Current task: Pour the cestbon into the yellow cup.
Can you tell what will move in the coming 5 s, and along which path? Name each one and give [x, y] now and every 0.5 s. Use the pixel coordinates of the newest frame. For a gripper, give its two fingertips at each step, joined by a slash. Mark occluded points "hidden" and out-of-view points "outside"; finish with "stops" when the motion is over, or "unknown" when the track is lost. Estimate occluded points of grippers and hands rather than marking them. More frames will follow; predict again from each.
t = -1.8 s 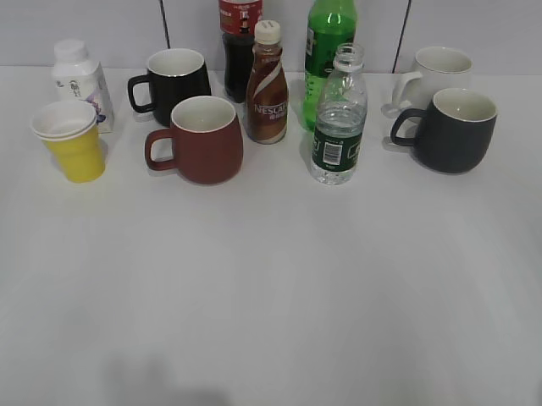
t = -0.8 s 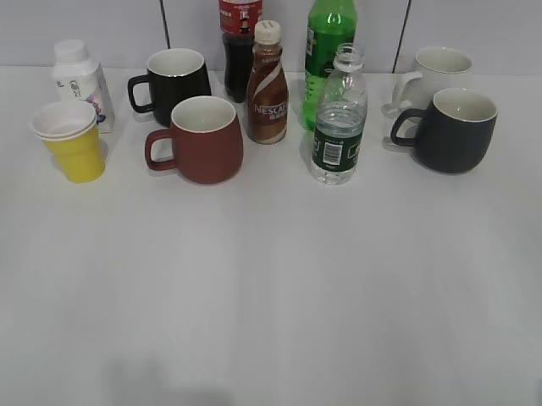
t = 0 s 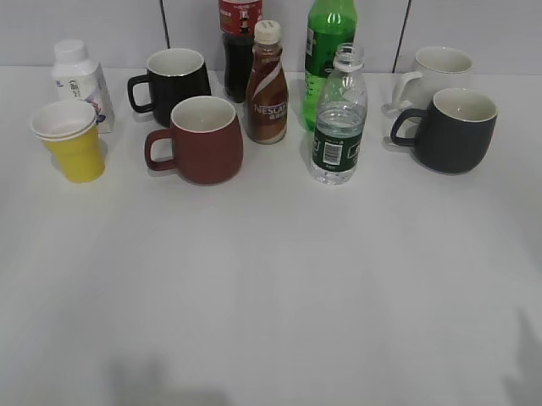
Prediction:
yellow paper cup: [72, 140] [72, 140] [72, 140] [72, 140] [72, 140] [72, 140] [72, 138] [75, 135] [81, 133] [76, 140] [69, 158]
robot's left gripper: outside outside outside/[7, 96] outside/[19, 170] [13, 182]/[55, 185] [32, 167]/[76, 171] [57, 150]/[98, 155] [69, 132]/[109, 138] [82, 134]/[111, 139] [80, 138]/[107, 142] [72, 163]/[99, 170]
robot's right gripper: outside outside [513, 58]/outside [418, 90]/[468, 74] [407, 87]/[455, 76] [399, 89]/[446, 77] [399, 89]/[446, 77] [399, 89]/[446, 77] [397, 90]/[444, 78] [393, 92]/[439, 78] [364, 120]/[407, 100]

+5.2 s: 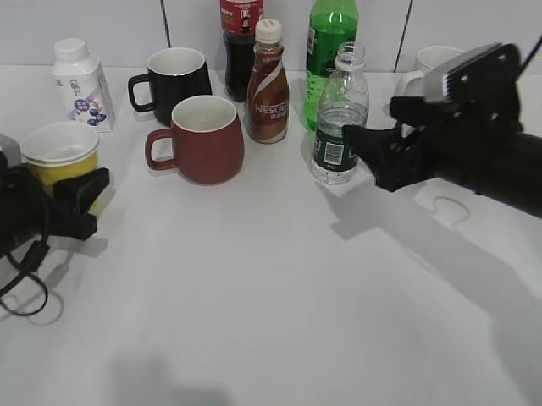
yellow paper cup: [67, 166] [93, 179] [103, 189] [138, 200] [181, 191] [236, 174] [257, 178] [261, 185] stops
clear water bottle with dark green label: [340, 118] [339, 116] [338, 114] [339, 113] [332, 110] [324, 97] [323, 103] [323, 103] [324, 101] [324, 95] [324, 89]
robot's left gripper: [76, 167]/[102, 177] [109, 179]/[131, 194] [121, 188]/[142, 204] [156, 200]/[175, 219] [201, 193]/[219, 215] [253, 167]/[271, 190] [274, 178]/[291, 200] [275, 183]/[292, 206] [276, 186]/[293, 209] stops
robot's right gripper: [349, 134]/[390, 110] [324, 133]/[359, 114] [311, 134]/[344, 115] [311, 143]/[336, 130] [306, 143]/[329, 124] [305, 120]/[323, 86] [312, 123]/[321, 85] [315, 116]/[320, 76] [315, 108]/[319, 69] [319, 94]/[323, 55] [319, 89]/[323, 50]

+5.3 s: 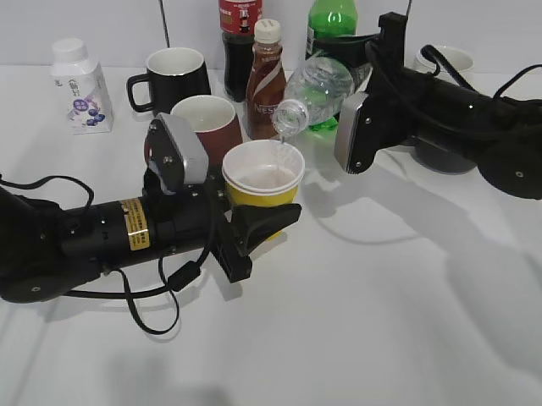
yellow paper cup: [263, 189] [263, 190] [265, 193] [266, 196] [267, 197] [267, 197] [265, 192] [262, 186] [233, 167] [191, 147] [118, 123]
clear water bottle with dark green label: [324, 85] [324, 84] [324, 83] [324, 81] [324, 79] [324, 80] [327, 77] [331, 72] [339, 64] [346, 61] [349, 66]
robot's left gripper: [277, 188]/[294, 211] [278, 189]/[295, 212] [281, 194]/[297, 219] [282, 195]/[297, 219] [282, 195]/[298, 220] [282, 195]/[297, 220] [281, 195]/[297, 220] [278, 186]/[295, 209] [265, 169]/[282, 191] [206, 145]/[226, 164] [127, 119]/[151, 130]
robot's right gripper: [317, 84]/[322, 45] [317, 81]/[321, 42] [318, 81]/[321, 42] [317, 77]/[321, 38] [318, 74]/[322, 35] [318, 73]/[322, 34] [317, 74]/[321, 35] [313, 81]/[326, 39] [310, 88]/[334, 56] [311, 91]/[338, 74] [315, 99]/[342, 85]

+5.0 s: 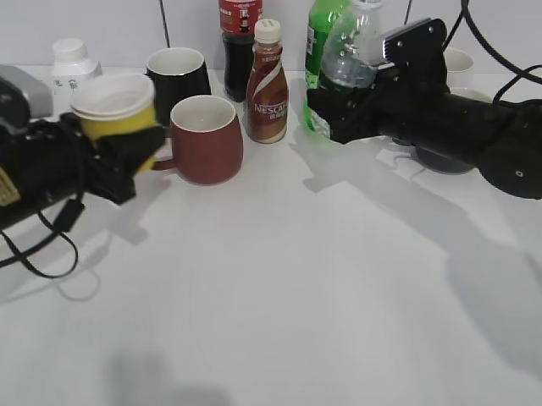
yellow paper cup: [119, 123] [110, 130] [100, 137] [93, 140] [94, 134] [97, 138] [98, 140] stops
clear water bottle with dark green label: [349, 66] [350, 69] [352, 72] [353, 74] [353, 74] [353, 74] [353, 74] [352, 81] [347, 98] [343, 110] [348, 115]
robot's left gripper: [134, 121]/[157, 133] [91, 123]/[116, 132] [99, 145]/[123, 152] [96, 139]/[121, 145] [99, 137]/[126, 144] [97, 136]/[130, 145] [94, 142]/[131, 151] [90, 148]/[130, 158] [76, 145]/[118, 156] [58, 156]/[103, 167] [49, 129]/[95, 143]
robot's right gripper: [314, 98]/[341, 84] [320, 111]/[346, 97] [323, 110]/[350, 96] [323, 110]/[350, 95] [323, 110]/[350, 95] [323, 110]/[350, 95] [323, 110]/[350, 95] [323, 110]/[350, 95] [317, 129]/[342, 116] [313, 139]/[341, 124] [317, 149]/[348, 135]

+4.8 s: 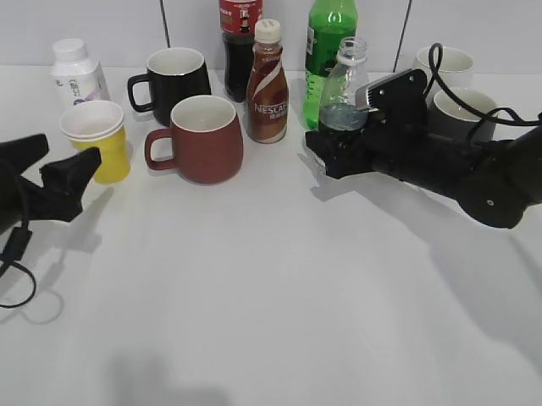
clear water bottle with dark green label: [343, 111] [356, 121] [360, 121] [365, 122] stops
robot's left gripper: [46, 145]/[92, 157] [38, 115]/[85, 128] [13, 102]/[63, 113] [7, 110]/[56, 116] outside/[13, 105] outside outside outside outside stops
robot's right gripper: [312, 139]/[342, 124] [328, 159]/[360, 145] [327, 153]/[365, 137] [344, 161]/[385, 146] [366, 173]/[410, 162] [389, 173]/[428, 165] [411, 179]/[454, 165] [474, 239]/[516, 225] outside outside outside

